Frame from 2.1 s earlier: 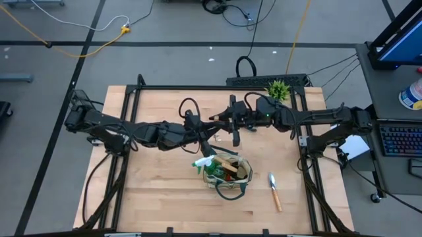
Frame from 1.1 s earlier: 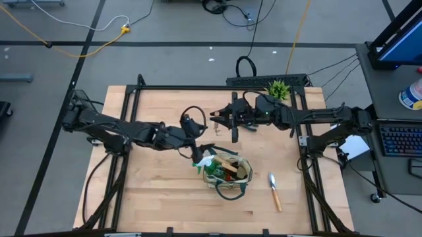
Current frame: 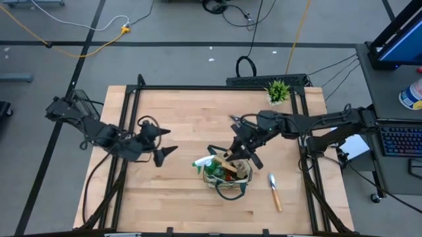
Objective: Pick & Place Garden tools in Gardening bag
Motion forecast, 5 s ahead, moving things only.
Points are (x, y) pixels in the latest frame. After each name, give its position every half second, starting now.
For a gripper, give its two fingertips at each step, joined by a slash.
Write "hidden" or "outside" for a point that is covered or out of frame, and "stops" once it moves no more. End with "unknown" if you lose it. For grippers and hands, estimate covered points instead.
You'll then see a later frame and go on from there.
robot's left gripper: (171, 131)/(178, 146) (167, 139)/(172, 154) stops
robot's right gripper: (226, 160)/(224, 157) (225, 159)/(224, 157) (226, 157)/(225, 155) (225, 163)/(224, 160) (225, 163)/(224, 161) (226, 169)/(224, 162) (228, 168)/(225, 160) (237, 157)/(234, 149) (248, 158)/(246, 153) (250, 163)/(250, 163) (263, 175)/(263, 175)

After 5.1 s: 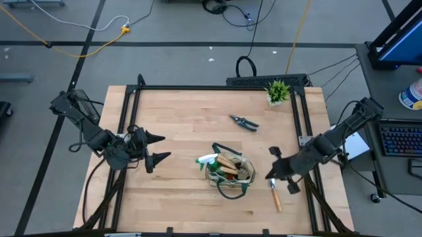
wooden-handled trowel: (275, 192) (275, 192) (275, 192) (275, 192) (275, 192) (275, 192) (275, 192) (274, 191) (272, 190) (269, 194) (263, 199)
robot's right gripper: (266, 179)/(266, 179) (284, 195)/(284, 195) (284, 197)/(284, 197) (283, 197)/(278, 194) (281, 199)/(273, 195) (280, 197)/(272, 195) (278, 194)/(271, 193) (277, 194)/(273, 193) (273, 191)/(271, 190) (271, 194)/(269, 192) (264, 204)/(262, 202)

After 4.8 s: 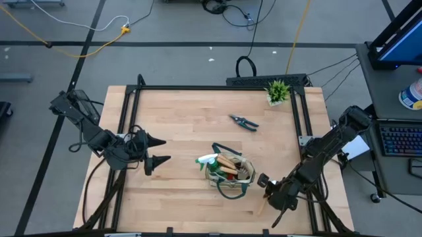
wooden-handled trowel: (267, 197) (257, 201) (243, 189) (234, 177) (246, 177) (259, 177) (258, 177) (226, 174) (224, 167) (230, 166) (234, 166)
robot's right gripper: (267, 200)/(265, 198) (255, 206)/(254, 204) (235, 205)/(233, 202) (226, 173)/(224, 170) (230, 173)/(228, 171) (258, 177)/(254, 175) (266, 182)/(262, 180) (222, 177)/(220, 175) (219, 163)/(218, 161) (226, 160)/(226, 157) (231, 161)/(232, 159)

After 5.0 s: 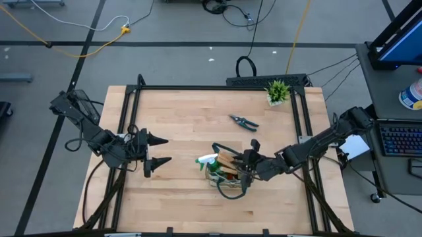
wooden-handled trowel: (234, 166) (234, 168) (235, 170) (235, 173) stops
robot's right gripper: (231, 161)/(232, 159) (233, 167)/(234, 165) (235, 172)/(236, 170) (235, 177)/(236, 171) (234, 174)/(234, 167) (238, 149)/(239, 143) (242, 123)/(245, 118) (249, 122)/(252, 116) (253, 120)/(256, 115) (251, 127)/(253, 121) (249, 129)/(251, 123)

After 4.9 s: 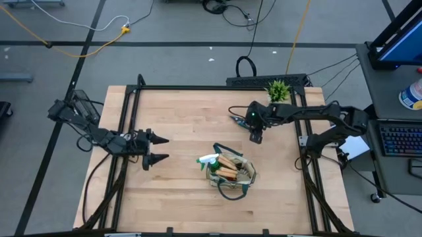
green-handled pruning shears: (245, 122) (245, 122) (245, 122) (245, 122) (245, 123) (245, 123) (250, 120) (246, 106) (229, 85) (228, 78) (218, 92)
robot's left gripper: (169, 142)/(169, 156) (169, 142)/(169, 156) (169, 142)/(169, 156) (169, 140)/(170, 154) (170, 139)/(170, 152) (170, 139)/(170, 152) (169, 136)/(170, 147) (168, 132)/(166, 141) (166, 128)/(163, 136) (162, 119)/(158, 124) (161, 117)/(157, 120)
robot's right gripper: (249, 129)/(251, 124) (250, 125)/(253, 119) (253, 123)/(255, 118) (254, 125)/(256, 120) (253, 126)/(255, 122) (253, 124)/(254, 122) (258, 122)/(259, 121) (254, 105)/(255, 104) (244, 84)/(245, 82) (246, 75)/(247, 74) (234, 86)/(234, 85)

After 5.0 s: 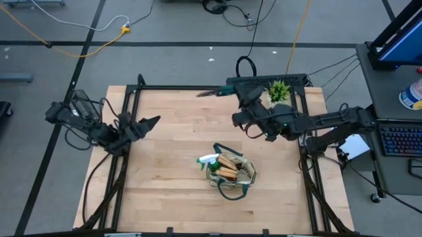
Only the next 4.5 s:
green-handled pruning shears: (218, 92) (214, 101) (210, 110) (206, 117) (205, 119) (203, 121) stops
robot's left gripper: (161, 117)/(157, 120) (166, 109)/(167, 116) (186, 106)/(192, 120) (198, 107)/(205, 119) (200, 110)/(201, 119) (198, 104)/(198, 106) (206, 108)/(205, 109) (212, 115)/(209, 116) (219, 118)/(215, 120) (218, 119)/(217, 120)
robot's right gripper: (234, 86)/(234, 85) (221, 99)/(221, 98) (217, 104)/(217, 104) (213, 109)/(213, 109) (213, 110)/(213, 110) (211, 112)/(211, 112) stops

